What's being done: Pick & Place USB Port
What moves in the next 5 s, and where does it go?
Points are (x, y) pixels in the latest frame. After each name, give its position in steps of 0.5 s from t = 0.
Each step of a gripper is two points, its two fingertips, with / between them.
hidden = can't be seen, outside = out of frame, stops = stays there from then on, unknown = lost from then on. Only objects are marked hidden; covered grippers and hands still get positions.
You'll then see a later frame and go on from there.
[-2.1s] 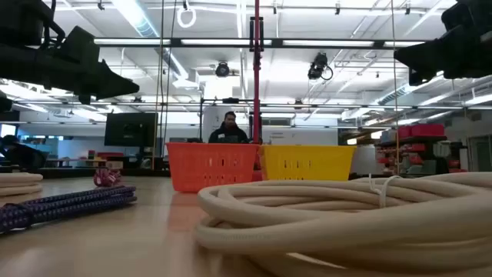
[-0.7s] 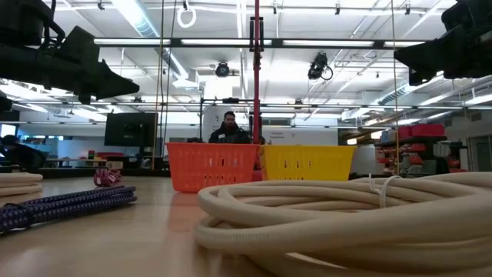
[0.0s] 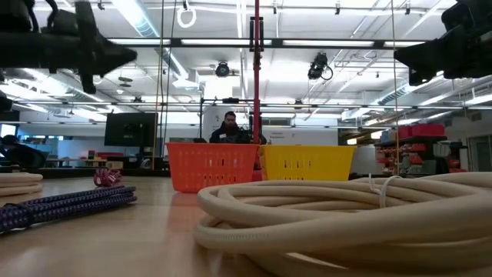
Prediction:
robot's left gripper: (137, 56)/(137, 53) (128, 56)/(129, 52) (119, 56)/(119, 52) outside outside outside outside outside (240, 16)/(241, 12) stops
robot's right gripper: (397, 56)/(395, 58) outside (386, 49)/(386, 52) (389, 13)/(388, 17) outside outside outside outside (343, 60)/(344, 61) (372, 96)/(373, 96) (383, 128)/(383, 128)

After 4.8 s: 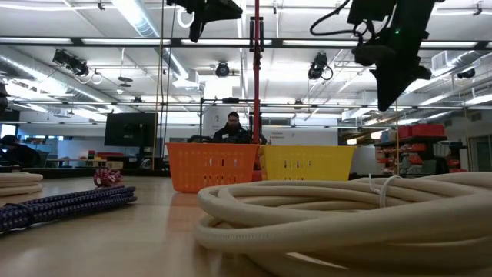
purple braided cord bundle: hidden hidden hidden hidden hidden hidden hidden hidden hidden (330, 79) (299, 84)
robot's left gripper: (240, 16)/(241, 11) (240, 16)/(241, 11) (240, 14)/(241, 9) (241, 11)/(242, 7) (241, 11)/(242, 6) (242, 9)/(243, 4) (242, 8)/(243, 4) (242, 8)/(243, 3) (242, 8)/(243, 3) (238, 17)/(239, 13) (230, 29)/(232, 26)
robot's right gripper: (381, 111)/(382, 112) (438, 141)/(438, 141) (432, 134)/(436, 134) (434, 162)/(450, 163) (421, 169)/(435, 171) (425, 179)/(439, 181) (425, 180)/(439, 181) (423, 192)/(425, 192) (373, 146)/(374, 146) (335, 77)/(336, 78) (320, 76)/(320, 76)

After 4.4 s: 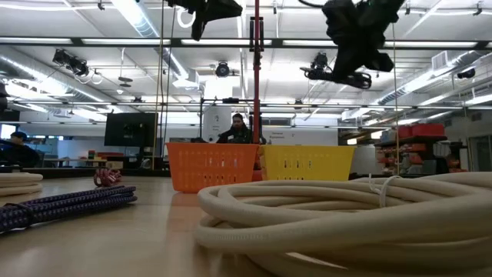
purple braided cord bundle: (337, 78) (305, 83) (274, 88) (245, 94) (228, 103) (220, 107) (220, 109) (218, 143) (216, 165) stops
robot's left gripper: (240, 14)/(241, 10) (232, 27)/(233, 24) (228, 31)/(229, 27) (231, 23)/(232, 20) (232, 22)/(232, 18) (232, 18)/(233, 15) (232, 18)/(233, 14) (232, 17)/(233, 13) (234, 14)/(235, 10) (235, 15)/(236, 11) (182, 73)/(183, 70)
robot's right gripper: (335, 79)/(335, 80) (322, 74)/(322, 75) (281, 77)/(282, 78) (235, 96)/(235, 97) (216, 106)/(216, 107) (218, 106)/(219, 107) (216, 105)/(220, 110) (213, 101)/(223, 114) (198, 79)/(206, 94) (227, 76)/(233, 82) (276, 71)/(282, 77)

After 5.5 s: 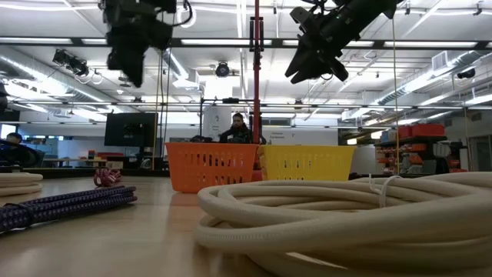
red braided cord bundle: (108, 178) (108, 178) (108, 178) (108, 178) (103, 178) (101, 177) (130, 168) (161, 138) (182, 97) (203, 87) (224, 99)
robot's left gripper: (135, 88)/(137, 84) (88, 139)/(94, 133) (104, 142)/(121, 139) (95, 173)/(117, 168) (92, 182)/(114, 178) (95, 187)/(99, 186) (150, 169)/(152, 168) (183, 123)/(184, 122) (186, 93)/(188, 91) (209, 84)/(210, 82) (230, 100)/(231, 99)

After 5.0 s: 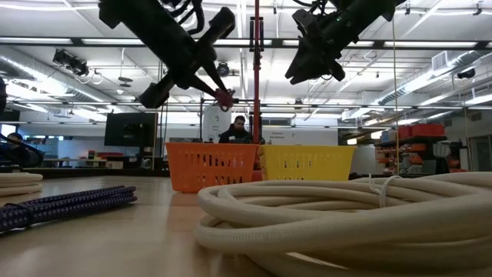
red braided cord bundle: (224, 99) (225, 141) (226, 160) stops
robot's left gripper: (230, 100)/(231, 99) (227, 106)/(236, 96) (225, 107)/(236, 96) (233, 53)/(240, 39) (214, 9)/outside outside outside stops
robot's right gripper: (286, 77)/(291, 82) (287, 77)/(291, 83) (287, 78)/(291, 83) (289, 79)/(293, 84) (301, 56)/(304, 67) (361, 36)/(366, 53) outside outside outside outside outside

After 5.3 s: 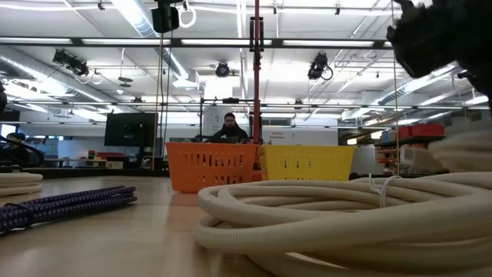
coiled beige cable: (463, 156) (364, 57) (293, 36) (281, 61) (282, 93) (284, 120) (286, 131) (271, 141) (266, 145) stops
robot's right gripper: outside (343, 12)/(344, 14) outside (253, 24)/(254, 26) (251, 53)/(251, 54) (256, 80)/(257, 81) (271, 103)/(271, 104) (267, 96)/(279, 116) (261, 83)/(271, 104) (295, 54)/(306, 86) (384, 106)/(398, 131)

